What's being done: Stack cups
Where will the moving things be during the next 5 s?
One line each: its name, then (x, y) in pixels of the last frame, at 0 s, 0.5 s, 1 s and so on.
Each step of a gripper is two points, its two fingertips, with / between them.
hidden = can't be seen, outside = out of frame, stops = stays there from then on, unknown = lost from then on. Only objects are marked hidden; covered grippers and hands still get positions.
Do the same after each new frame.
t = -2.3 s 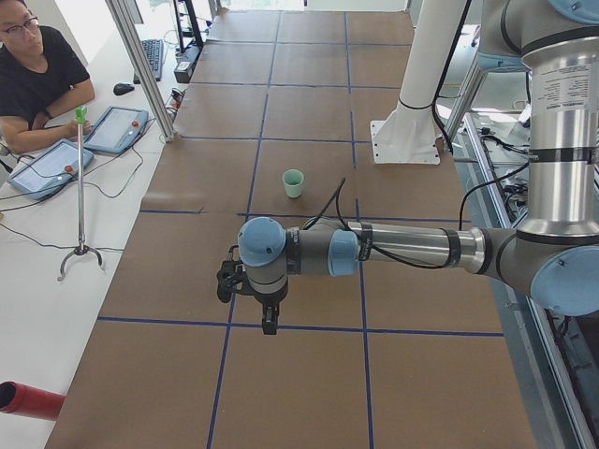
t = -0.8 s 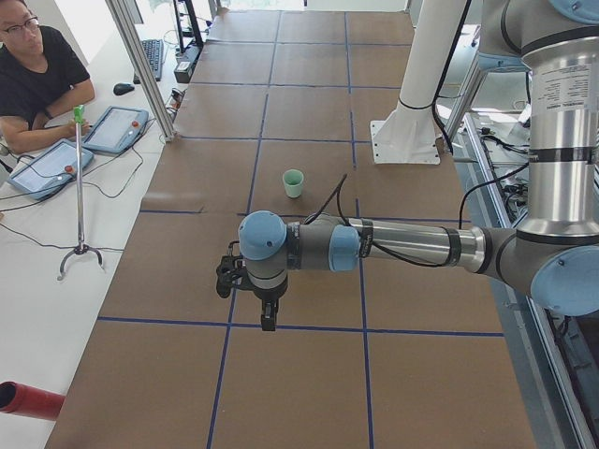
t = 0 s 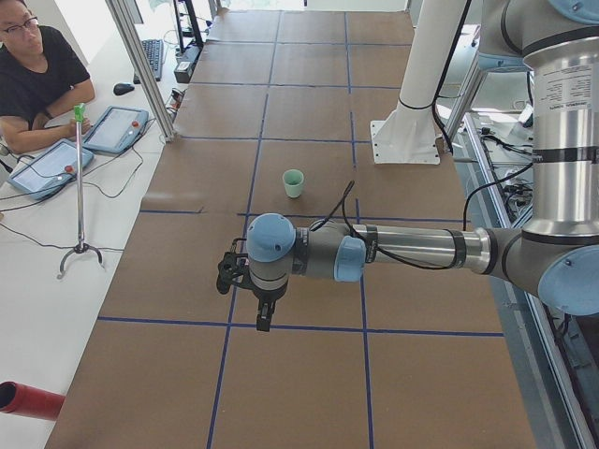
light green cup: hidden hidden hidden (295, 246) (295, 246) (295, 246) (291, 233) (281, 195) (285, 185) (290, 174) (293, 168)
robot's left gripper: (265, 323)/(272, 288) (266, 291)/(268, 260) (283, 262)/(282, 236) (289, 265)/(288, 241) (294, 267)/(293, 243) (296, 265)/(296, 247) (294, 242)/(294, 241) (287, 202)/(286, 201) (293, 175)/(293, 174) (300, 171)/(299, 171) (301, 171)/(300, 170)

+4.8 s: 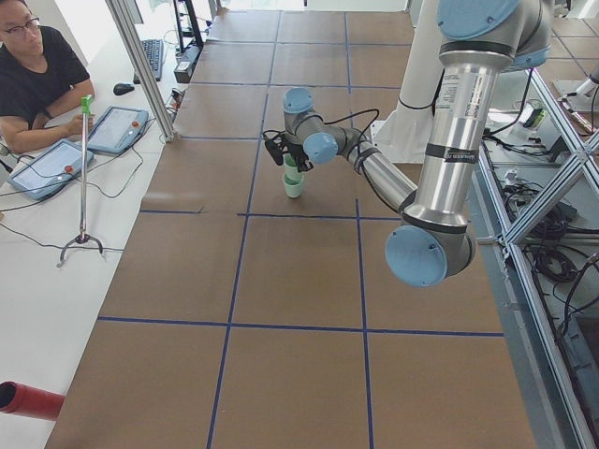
light green cup: (293, 166) (293, 172) (294, 178) stops
robot's left gripper: (301, 171)/(300, 171) (301, 171)/(300, 170) (304, 175)/(297, 164) (296, 176)/(288, 159) (278, 225)/(279, 203) (277, 304)/(282, 273) (280, 320)/(284, 286) (282, 321)/(286, 287) stops

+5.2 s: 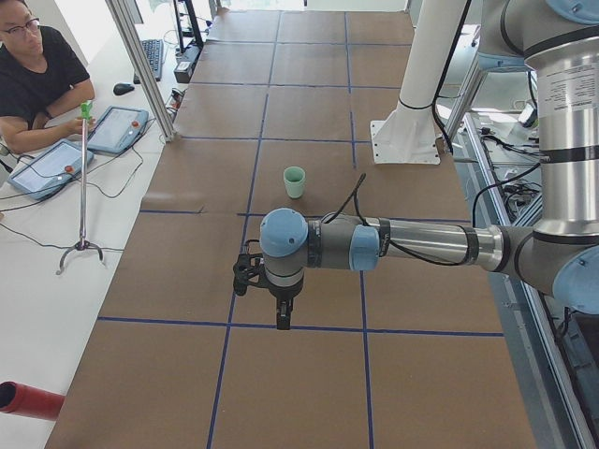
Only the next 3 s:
robot's left gripper: (284, 323)/(287, 288) (275, 325)/(278, 291) stops

